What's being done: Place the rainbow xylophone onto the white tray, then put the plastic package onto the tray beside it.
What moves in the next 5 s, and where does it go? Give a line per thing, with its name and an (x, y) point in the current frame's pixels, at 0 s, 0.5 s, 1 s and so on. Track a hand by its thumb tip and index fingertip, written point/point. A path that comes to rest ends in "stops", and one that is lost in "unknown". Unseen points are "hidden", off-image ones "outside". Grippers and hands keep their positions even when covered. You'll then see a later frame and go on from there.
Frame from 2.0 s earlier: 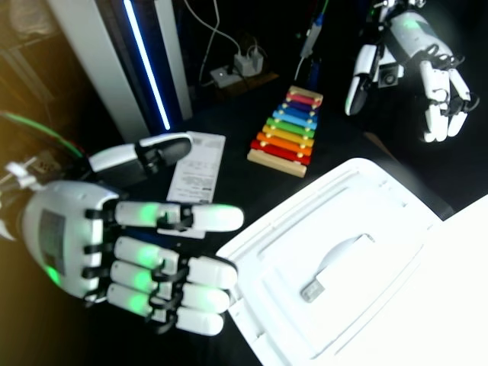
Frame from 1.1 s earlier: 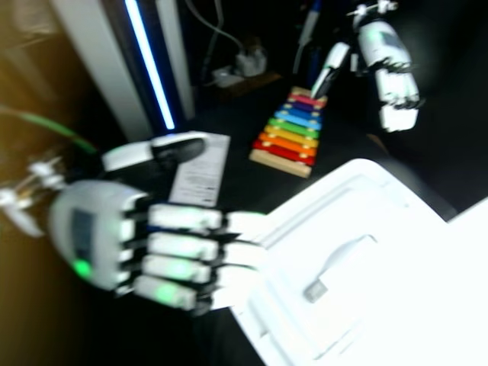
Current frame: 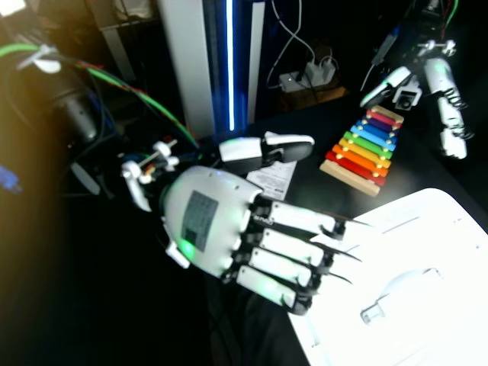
left robot hand: (311, 145)/(378, 236) (310, 145)/(377, 236) (311, 145)/(379, 236) (312, 144)/(380, 234) (313, 143)/(382, 233) (313, 141)/(384, 230) (312, 141)/(382, 231) (312, 140)/(383, 229) stops
right robot hand: (362, 106)/(449, 154) (348, 109)/(421, 165) (338, 113)/(390, 171) (339, 112)/(380, 172) (348, 109)/(385, 169) (336, 110)/(368, 172) (336, 111)/(368, 172) (340, 115)/(376, 175) (341, 117)/(374, 175) (343, 120)/(371, 174) (345, 124)/(367, 174)

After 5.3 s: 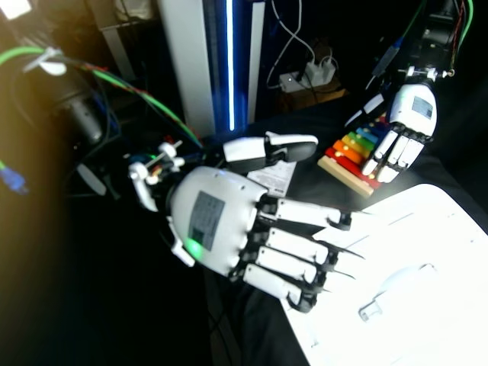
rainbow xylophone: (366, 151) (371, 149) (376, 147) (385, 146) (382, 147) (376, 150) stops
right robot hand: (346, 126)/(365, 173) (352, 124)/(370, 171) (358, 123)/(376, 169) (369, 127)/(386, 168) (379, 137)/(390, 173) (379, 143)/(391, 179) (360, 129)/(388, 175) (355, 124)/(382, 170) (352, 127)/(379, 173) (347, 126)/(376, 175) (342, 125)/(373, 177)

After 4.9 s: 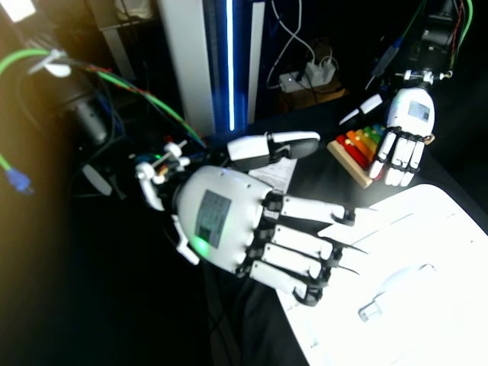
rainbow xylophone: (377, 151) (378, 150) (379, 150) (382, 148) (390, 147) (403, 151) (399, 158) (394, 164) stops
white tray: (399, 292) (399, 292) (399, 292) (399, 292) (399, 293) (401, 297) (403, 300) (405, 303) stops
right robot hand: (341, 124)/(372, 176) (344, 126)/(375, 178) (348, 128)/(379, 180) (352, 127)/(381, 180) (360, 128)/(388, 177) (374, 136)/(400, 177) (364, 133)/(393, 176) (355, 129)/(387, 174) (356, 131)/(394, 178) (360, 134)/(404, 183) (364, 137)/(414, 189)

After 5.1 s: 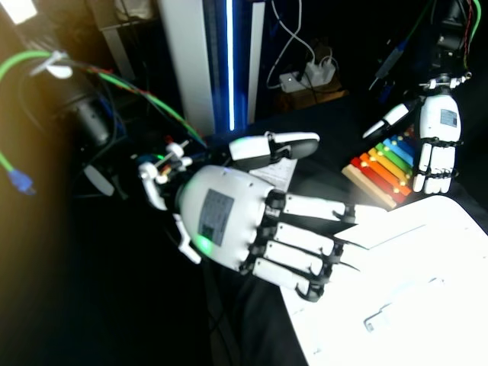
rainbow xylophone: (391, 165) (391, 164) (390, 162) (400, 156) (410, 151) (428, 150) (441, 173) (464, 199) (476, 222) (482, 240) (473, 244)
left robot hand: (317, 141)/(386, 217) (317, 141)/(385, 218) (316, 141)/(384, 219) (317, 141)/(385, 218) (317, 140)/(385, 217) (317, 140)/(385, 217) (317, 140)/(384, 219) (319, 138)/(389, 210) (330, 130)/(406, 193) (341, 119)/(423, 177) (345, 108)/(432, 168)
right robot hand: (364, 137)/(416, 190) (368, 139)/(414, 188) (372, 141)/(413, 185) (380, 135)/(424, 178) (387, 129)/(435, 171) (402, 127)/(461, 169) (411, 149)/(480, 200) (426, 173)/(486, 231) (443, 190)/(486, 252) (454, 204)/(486, 267) (446, 207)/(486, 271)

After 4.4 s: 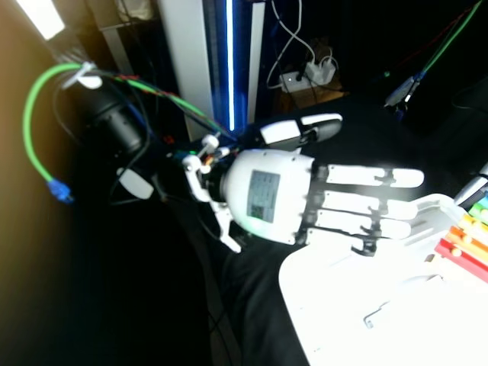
rainbow xylophone: (483, 239) (475, 244) (467, 248) (467, 248) (468, 249) (468, 249) (469, 247) (468, 245) (464, 245) stops
left robot hand: (340, 121)/(422, 178) (344, 111)/(430, 170) (348, 100)/(438, 162) (349, 99)/(439, 159) (350, 98)/(440, 157) (351, 98)/(440, 155) (352, 99)/(440, 154) (352, 101)/(441, 154) (352, 100)/(440, 155) (351, 97)/(441, 149) (330, 111)/(430, 166)
right robot hand: (456, 203)/(486, 267) (448, 207)/(486, 270) (440, 210)/(486, 273) (438, 212)/(486, 274) (436, 213)/(486, 274) (434, 214)/(486, 274) (433, 215)/(486, 273) (431, 215)/(486, 272) (425, 216)/(486, 271) (423, 211)/(486, 265) (432, 195)/(486, 249)

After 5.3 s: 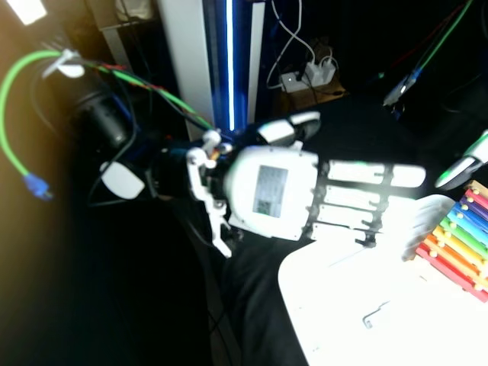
left robot hand: (318, 119)/(423, 176) (293, 135)/(378, 196) (268, 152)/(342, 208) (261, 146)/(329, 196) (249, 138)/(322, 179) (237, 130)/(311, 169) (233, 127)/(303, 171) (235, 132)/(297, 181) (237, 150)/(304, 189) (243, 169)/(311, 195) (254, 179)/(306, 201)
right robot hand: (438, 185)/(486, 239) (434, 163)/(486, 216) (426, 158)/(486, 209) (424, 156)/(486, 208) (424, 158)/(486, 209) (422, 159)/(486, 210) (420, 159)/(486, 210) stops

